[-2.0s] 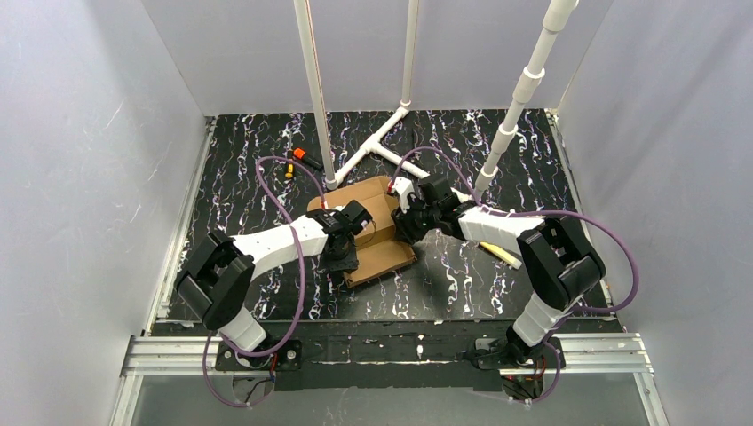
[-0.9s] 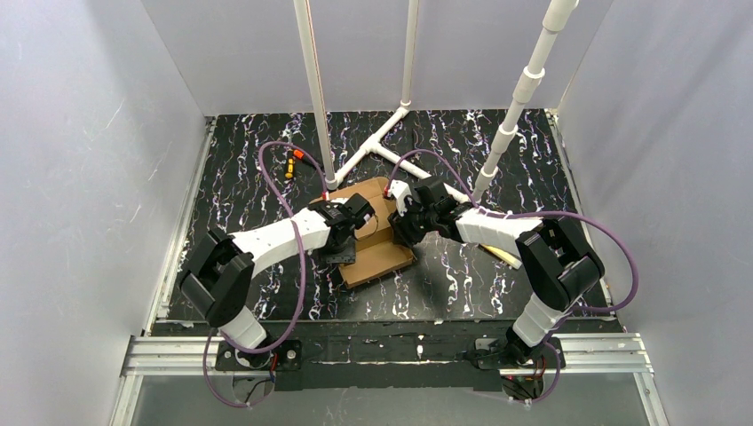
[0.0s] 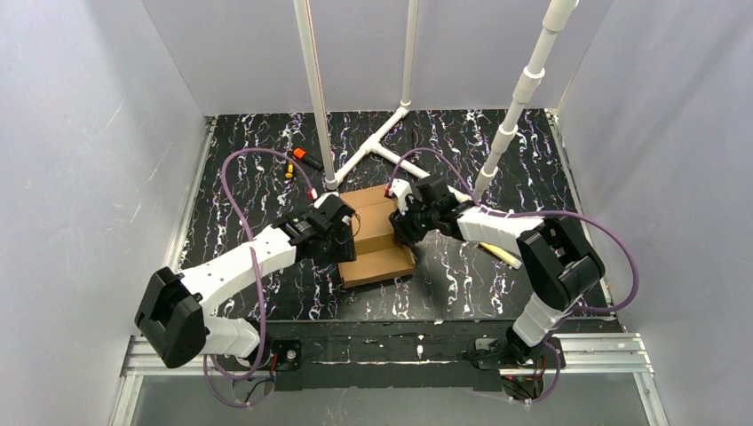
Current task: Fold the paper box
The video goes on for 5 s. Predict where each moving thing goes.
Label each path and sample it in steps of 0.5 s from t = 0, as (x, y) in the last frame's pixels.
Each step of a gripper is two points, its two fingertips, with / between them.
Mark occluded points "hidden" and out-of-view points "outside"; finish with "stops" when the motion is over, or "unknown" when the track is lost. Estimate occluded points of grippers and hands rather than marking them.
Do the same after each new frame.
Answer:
robot's left gripper: (334, 261)/(351, 258) (342, 278)/(347, 277) (340, 271)/(351, 269) (321, 260)/(352, 256) (320, 264)/(348, 261) (320, 256)/(341, 241) (327, 262)/(343, 246) (325, 265)/(342, 250) (331, 265)/(349, 255) (340, 257)/(350, 252) (350, 250)/(351, 250)
robot's right gripper: (394, 240)/(401, 230) (394, 240)/(401, 230) (394, 247)/(406, 224) (429, 251)/(430, 220) (443, 281)/(435, 249) (424, 275)/(408, 245) (395, 269)/(385, 247) (399, 277)/(398, 276) (404, 291)/(404, 291) (404, 293)/(403, 292) (402, 295)/(397, 283)

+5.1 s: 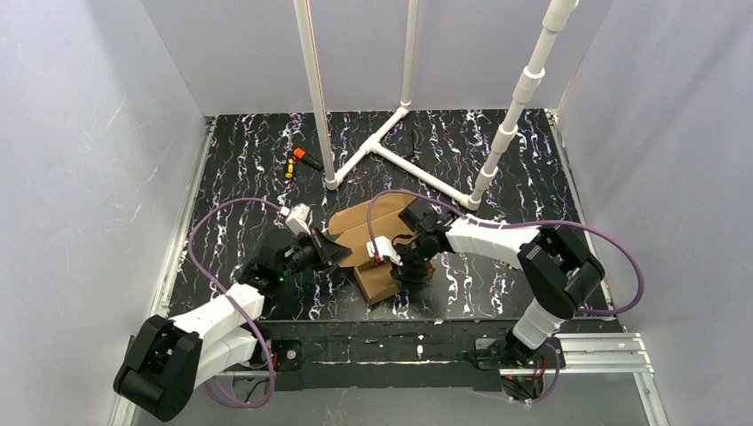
brown cardboard box: (380, 245) (373, 240) (366, 239) (356, 239) (357, 240) (361, 244) (365, 238) (370, 238) (376, 244) stops
yellow highlighter: (500, 253) (500, 253) (501, 253) (502, 253) (501, 253) (501, 253) (497, 256) (469, 245) (393, 254) (391, 267) (385, 265)
robot's left gripper: (351, 251)/(351, 250) (345, 250)/(346, 250) (333, 246)/(334, 246) (325, 246)/(326, 246) (324, 247)/(325, 247) (328, 250)/(329, 250) (332, 240)/(333, 240) (336, 240)/(337, 240) (342, 241)/(343, 241) stops
robot's right gripper: (400, 288)/(396, 275) (406, 286)/(396, 257) (449, 246)/(452, 215) (481, 251)/(498, 227) (490, 259)/(503, 241) (489, 263)/(502, 246) (492, 260)/(499, 251) (474, 252)/(476, 245) (393, 260)/(389, 251) (413, 236)/(412, 209) (411, 218)/(422, 197)

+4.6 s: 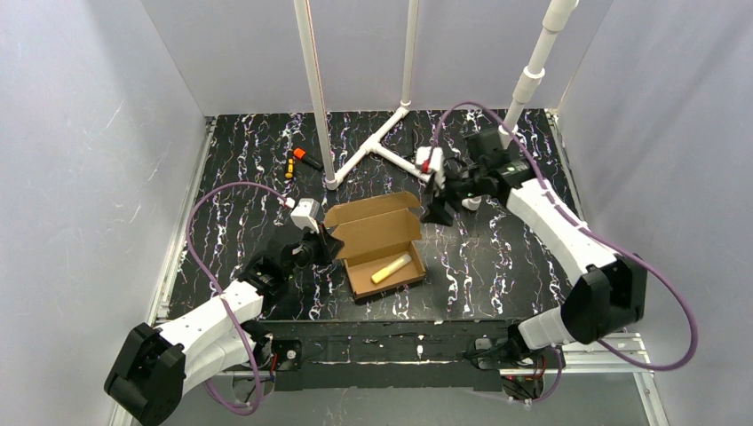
brown cardboard box: (378, 245) (378, 241) (378, 237) (378, 234) (383, 237) (394, 244) (397, 249) (397, 251) stops
yellow highlighter: (391, 268) (383, 264) (376, 260) (370, 257) (373, 258) (384, 263) (386, 265) (387, 267) (387, 270) stops
black marker with orange cap: (308, 159) (308, 159) (308, 159) (308, 159) (308, 159) (308, 159) (308, 159) (308, 159) (308, 161) (302, 183) (315, 226)
robot's left gripper: (342, 242)/(343, 242) (343, 238)/(344, 238) (343, 237)/(344, 238) (316, 222)/(341, 222) (277, 194)/(304, 186) (288, 202)/(311, 190) (293, 167)/(310, 153) (300, 164)/(311, 155) (305, 166)/(311, 162) (299, 188)/(305, 184) (329, 239)/(334, 242)
robot's right gripper: (419, 221)/(423, 194) (406, 219)/(417, 199) (395, 214)/(397, 207) (400, 211)/(400, 211) (404, 213)/(404, 213) (419, 223)/(419, 223) (420, 227)/(420, 227) stops

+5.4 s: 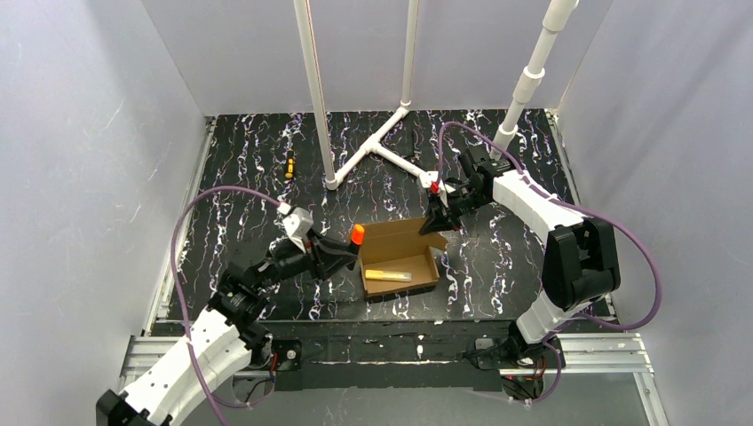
black marker with orange cap: (354, 246) (381, 260) (387, 265) (390, 284) (391, 285) (391, 285) (388, 286) (387, 285) (390, 290) stops
robot's left gripper: (354, 248)/(357, 254) (384, 261)/(387, 268) (384, 255)/(391, 266) (357, 236)/(377, 254) (302, 245)/(322, 241) (332, 251)/(344, 252) (351, 251)/(361, 255) (356, 247)/(364, 250) (353, 243)/(362, 252) (353, 252)/(363, 265) (368, 258)/(371, 264)

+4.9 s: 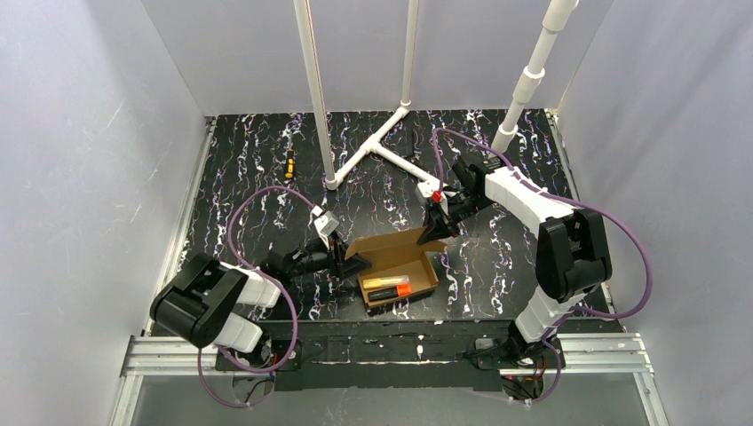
brown cardboard box: (395, 266) (393, 260) (389, 255) (385, 252) (384, 252) (383, 252) (382, 253) (382, 252) (387, 258) stops
robot's left gripper: (369, 259)/(372, 263) (371, 259)/(371, 260) (362, 248)/(362, 249) (359, 249)/(360, 250) (359, 250)/(360, 252) (357, 248)/(360, 252) (349, 238)/(360, 253) (349, 225)/(361, 237) (358, 240)/(363, 245) (359, 248)/(364, 252) (360, 255)/(365, 258)
robot's right gripper: (416, 243)/(416, 243) (419, 246)/(415, 237) (437, 227)/(437, 208) (422, 223)/(422, 222) (401, 232)/(401, 231) (406, 233)/(406, 231) (413, 243)/(414, 241) (415, 241)/(415, 238) (418, 247)/(418, 244) (425, 256)/(424, 254) (424, 261)/(423, 258)

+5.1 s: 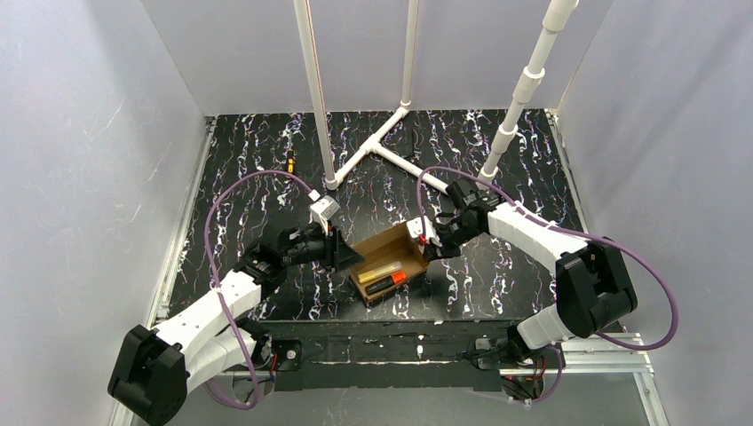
robot's left gripper: (360, 255)/(365, 258) (362, 257)/(366, 261) (361, 258)/(368, 263) (365, 266)/(375, 273) (366, 269)/(380, 278) (378, 273)/(392, 278) (389, 282)/(396, 282) (377, 261)/(393, 264) (342, 256)/(369, 256) (351, 272)/(374, 264) (359, 271)/(369, 264)
robot's right gripper: (424, 261)/(423, 258) (418, 266)/(417, 263) (442, 260)/(440, 254) (448, 273)/(446, 267) (447, 279)/(445, 274) (449, 279)/(447, 273) (449, 278)/(447, 273) (444, 277)/(441, 266) (416, 264)/(415, 260) (419, 271)/(418, 269) (424, 264)/(421, 248)

